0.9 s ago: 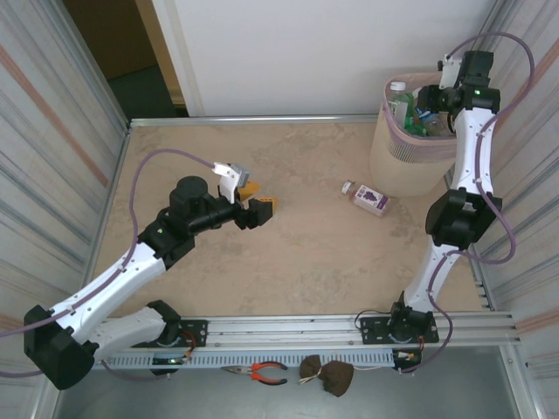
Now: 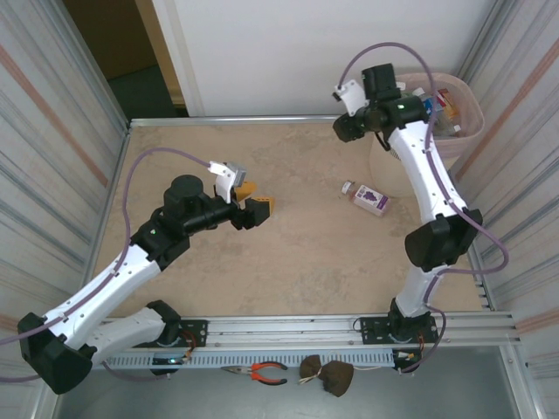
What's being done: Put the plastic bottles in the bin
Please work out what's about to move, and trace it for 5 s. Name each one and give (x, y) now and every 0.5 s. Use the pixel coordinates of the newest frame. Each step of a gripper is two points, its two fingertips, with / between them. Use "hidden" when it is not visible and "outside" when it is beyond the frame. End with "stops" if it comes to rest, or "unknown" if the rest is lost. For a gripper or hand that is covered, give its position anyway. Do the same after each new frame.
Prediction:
clear bottle with purple grape label: (367, 198) (367, 198) (367, 198) (367, 199) (367, 203) (368, 208) (368, 208) (364, 190) (368, 145) (415, 90) (433, 88)
robot's right gripper: (341, 129)/(354, 120) (330, 177)/(341, 163) (337, 198)/(352, 180) (347, 207)/(365, 188) (349, 211)/(366, 196) (353, 216)/(369, 201) (355, 215)/(369, 203) (348, 195)/(363, 185) (356, 145)/(373, 137) (408, 83)/(429, 83) (424, 77)/(446, 81)

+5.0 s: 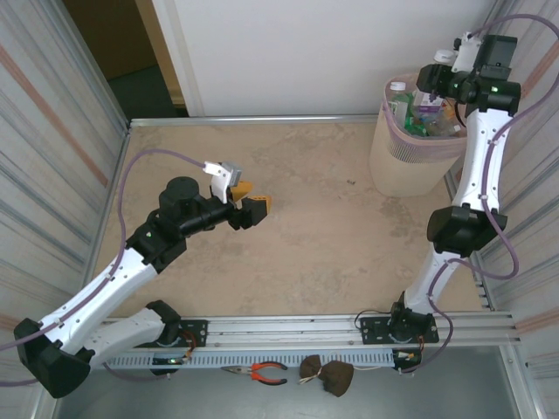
clear bottle with purple grape label: (433, 88) (428, 96) (423, 104) (416, 112) (422, 120) stops
robot's left gripper: (253, 186)/(271, 198) (253, 186)/(271, 198) (253, 186)/(271, 198) (252, 186)/(270, 198) (249, 186)/(267, 198) (246, 186)/(265, 198) (228, 187)/(256, 200) (194, 200)/(226, 208) (168, 208)/(200, 210) (171, 199)/(200, 200) (176, 193)/(204, 196)
robot's right gripper: (424, 77)/(446, 81) (415, 96)/(437, 98) (406, 100)/(435, 102) (418, 70)/(433, 72) (408, 95)/(417, 96) (418, 88)/(434, 90) (417, 132)/(449, 138) (394, 192)/(425, 199) (385, 206)/(413, 213) (375, 199)/(403, 204) (373, 196)/(401, 199)

